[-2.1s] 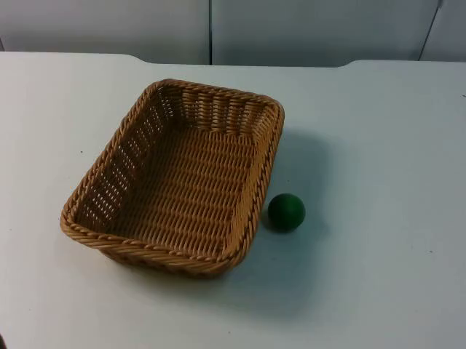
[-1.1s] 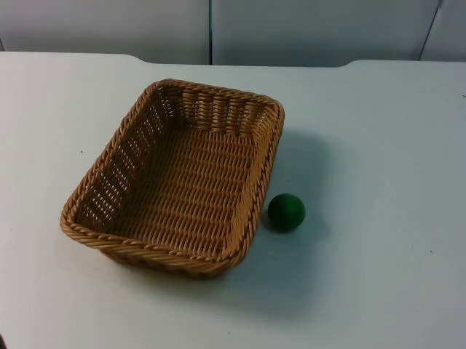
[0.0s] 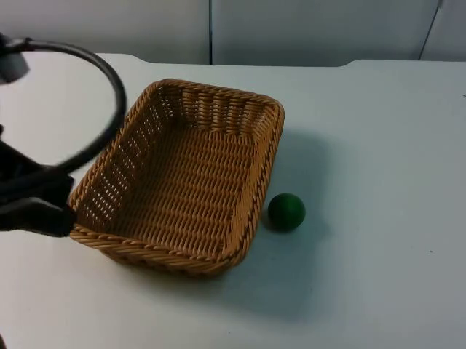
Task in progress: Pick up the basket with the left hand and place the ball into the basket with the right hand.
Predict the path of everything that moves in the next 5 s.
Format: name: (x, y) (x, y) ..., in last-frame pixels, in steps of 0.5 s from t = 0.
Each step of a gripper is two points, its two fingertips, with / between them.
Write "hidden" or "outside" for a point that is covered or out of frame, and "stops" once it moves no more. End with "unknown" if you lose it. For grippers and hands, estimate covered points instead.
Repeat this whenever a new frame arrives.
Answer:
brown wicker basket: (177, 178) (177, 178) (177, 178) (172, 176) (149, 165) (125, 153) (114, 137) stops
robot's left gripper: (63, 229)/(63, 229) (119, 174)/(140, 183) (110, 124)/(148, 141) (102, 185)/(133, 200) (100, 188)/(115, 188) (60, 172)/(70, 169) (35, 157)/(46, 152) (40, 155)/(51, 151) stops

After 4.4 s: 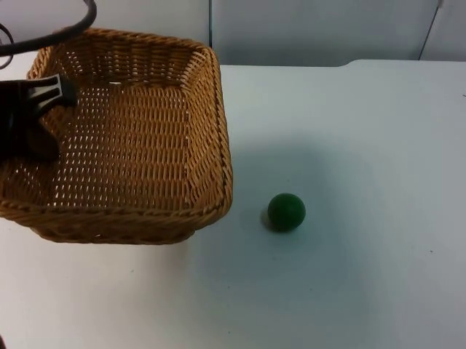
brown wicker basket: (117, 137) (117, 138) (117, 138) (117, 139) (117, 139) (117, 139) (117, 139) (117, 139) (121, 145) (137, 148) (160, 126)
green ball: (286, 212) (286, 212) (286, 212) (286, 212) (286, 212) (286, 212) (285, 213) (285, 206) (255, 46) (188, 32) (170, 97)
robot's left gripper: (41, 156)/(51, 152) (41, 156)/(51, 152) (39, 154)/(50, 151) (40, 155)/(51, 152) (40, 156)/(51, 152) (40, 155)/(51, 152) (40, 155)/(51, 152) (40, 155)/(51, 152) (44, 159)/(55, 156) (60, 167)/(71, 164) (88, 143)/(97, 138)
robot's right gripper: outside outside (379, 149)/(402, 149) (302, 99)/(327, 95) (292, 146)/(324, 140) (253, 195)/(281, 176) (254, 222)/(282, 202) (263, 222)/(283, 205) outside (143, 66)/(169, 48) (132, 105)/(158, 88)

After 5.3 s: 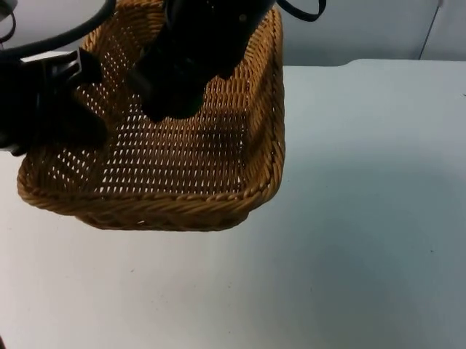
brown wicker basket: (162, 115) (165, 115) (167, 116) (165, 123) (160, 154) (160, 181) (161, 193) stops
green ball: (181, 97) (178, 111) (170, 95) (146, 117) (147, 185) (179, 192) (205, 160) (187, 177) (176, 187) stops
robot's left gripper: (90, 140)/(100, 135) (94, 140)/(104, 134) (98, 139)/(107, 134) (97, 142)/(106, 138) (87, 184)/(96, 181) (97, 215)/(106, 212) (79, 218)/(125, 205) (57, 98)/(86, 94) outside outside outside
robot's right gripper: (150, 108)/(175, 90) (150, 123)/(176, 103) (175, 39)/(212, 16) outside stops

